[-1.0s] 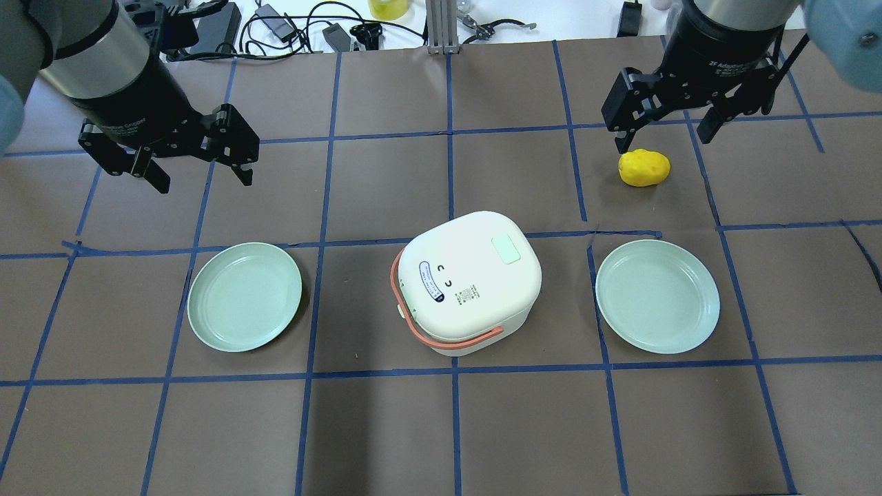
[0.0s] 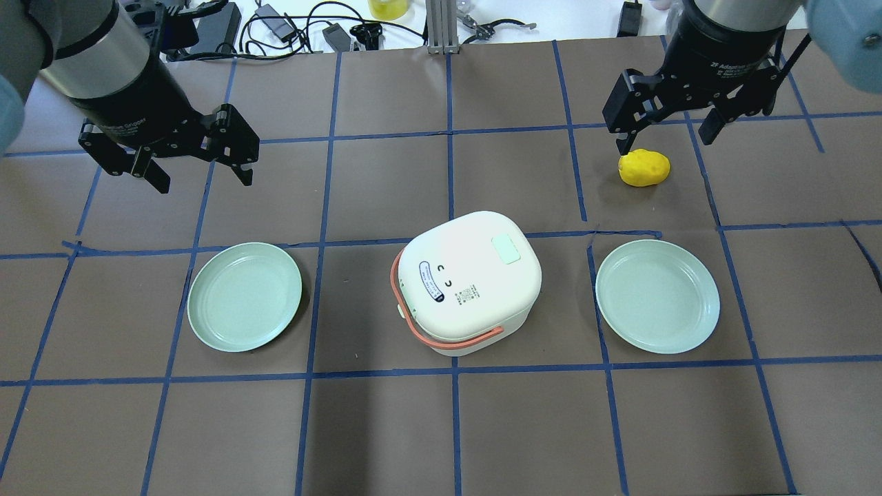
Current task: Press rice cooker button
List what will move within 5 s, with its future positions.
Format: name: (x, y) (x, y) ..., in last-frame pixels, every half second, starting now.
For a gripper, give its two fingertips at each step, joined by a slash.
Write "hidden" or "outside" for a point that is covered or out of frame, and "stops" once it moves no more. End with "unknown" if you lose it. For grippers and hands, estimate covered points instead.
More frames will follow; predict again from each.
robot's right gripper: (624, 147)/(701, 138) (624, 147)/(701, 137) (623, 148)/(700, 139) (622, 150)/(699, 141) (608, 151)/(673, 144) (589, 169)/(603, 167) (555, 200)/(555, 200) (527, 227)/(527, 227) (518, 239)/(518, 239) (513, 244)/(513, 244) (513, 254)/(513, 254)

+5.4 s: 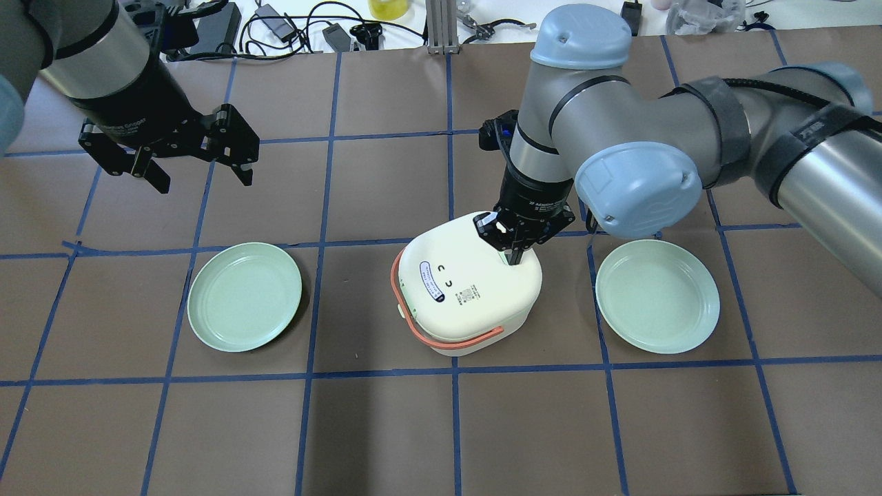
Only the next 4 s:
robot's right gripper: (513, 258)/(513, 258) (510, 260)/(510, 260) (502, 232)/(502, 232) (513, 190)/(513, 190) (559, 151)/(559, 151) (611, 135)/(611, 135) (674, 122)/(675, 122) (682, 119)/(735, 111) (656, 130)/(734, 124)

